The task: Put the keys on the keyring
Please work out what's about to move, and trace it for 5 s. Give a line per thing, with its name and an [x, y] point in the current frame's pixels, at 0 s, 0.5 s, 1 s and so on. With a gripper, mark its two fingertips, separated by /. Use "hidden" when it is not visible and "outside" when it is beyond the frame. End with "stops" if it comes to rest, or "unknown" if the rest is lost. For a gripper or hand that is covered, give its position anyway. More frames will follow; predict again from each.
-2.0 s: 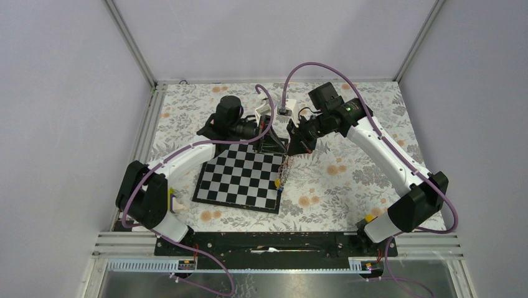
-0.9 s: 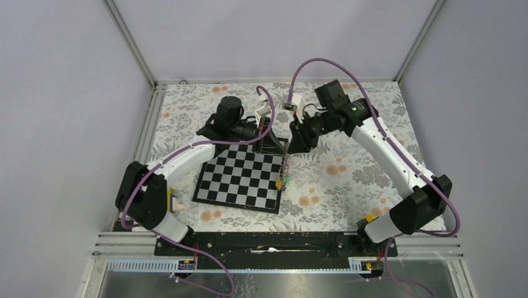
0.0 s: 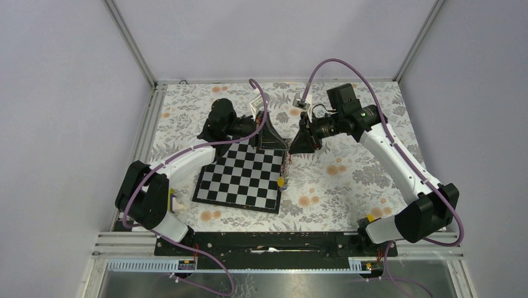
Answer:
robot's left gripper: [288, 147]/[288, 147] [288, 147]/[288, 147] [287, 149]/[287, 151] [289, 150]/[288, 156] stops
robot's right gripper: [289, 152]/[289, 149] [289, 150]/[289, 150] [291, 151]/[291, 151] [290, 155]/[290, 155] [291, 158]/[291, 158] [291, 158]/[291, 158] [290, 159]/[291, 155] [294, 156]/[295, 152] [293, 161]/[294, 160] stops

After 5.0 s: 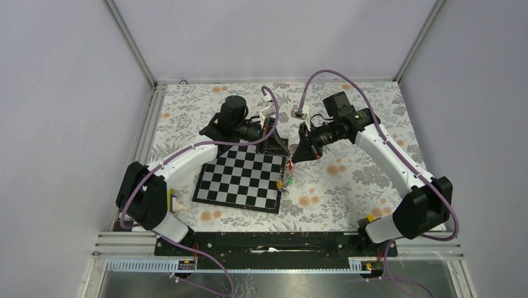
robot's right gripper: [292, 161]/[292, 160] [293, 157]/[294, 154] [293, 155]/[293, 152] [293, 153]/[294, 150] [292, 154]/[293, 151] [291, 154]/[292, 152] [291, 152]/[291, 152] [293, 156]/[293, 156] stops

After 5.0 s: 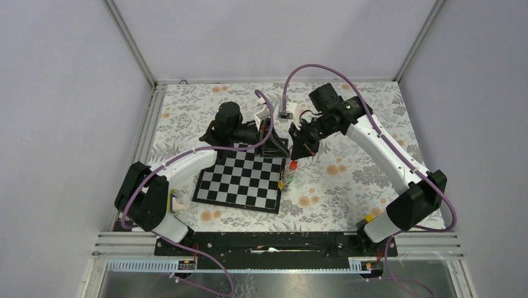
robot's right gripper: [291, 158]/[291, 158] [291, 158]/[291, 158] [291, 158]/[291, 158] [292, 157]/[292, 157] [291, 158]/[291, 158] [289, 157]/[291, 151] [293, 151]/[294, 144] [291, 153]/[291, 150] [290, 154]/[290, 153] stops

